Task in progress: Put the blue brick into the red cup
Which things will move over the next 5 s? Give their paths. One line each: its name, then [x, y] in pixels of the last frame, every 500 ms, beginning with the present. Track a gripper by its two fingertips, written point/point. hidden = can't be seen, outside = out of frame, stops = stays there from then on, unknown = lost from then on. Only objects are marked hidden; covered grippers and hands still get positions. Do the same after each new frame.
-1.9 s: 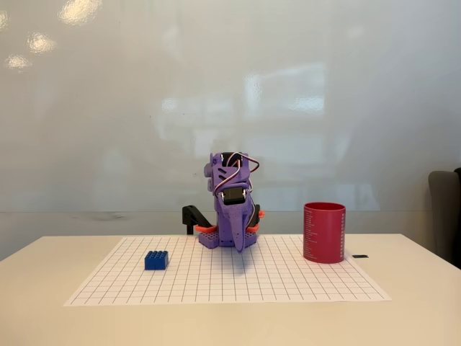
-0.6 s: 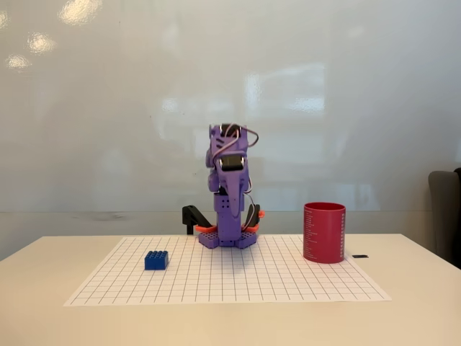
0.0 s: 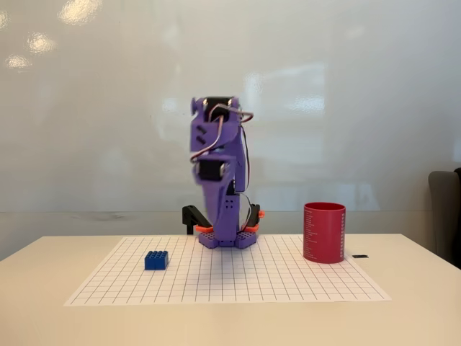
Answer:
blue brick: [156, 260] [156, 260] [156, 260] [156, 260] [156, 260] [156, 260] [156, 260] [158, 260] [161, 260] [147, 231] [144, 183]
gripper: [215, 226]/[215, 226] [168, 239]/[168, 239] [170, 244]/[170, 244] [170, 245]/[130, 255] [173, 240]/[108, 258] [176, 250]/[114, 271] [178, 251]/[116, 264] [184, 262]/[140, 274] [176, 268]/[161, 271] [160, 242]/[144, 245] [146, 192]/[130, 187]

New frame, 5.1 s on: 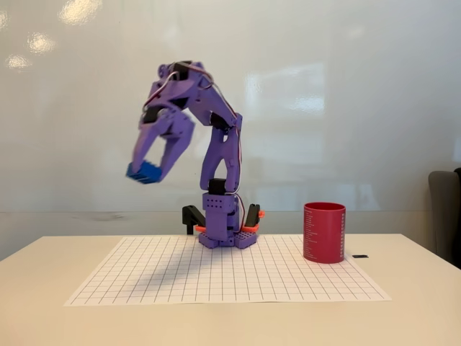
blue brick: [144, 172] [278, 153] [317, 176] [321, 186] [322, 183] hidden hidden hidden hidden hidden hidden
gripper: [160, 182]/[146, 175] [286, 163]/[289, 156] [320, 185]/[331, 182] [323, 192]/[334, 189] [324, 189]/[335, 186] [321, 183]/[362, 170] [323, 186]/[358, 175] [326, 187]/[326, 187] [285, 165]/[285, 165] [224, 134]/[224, 134] [228, 241]/[228, 241]

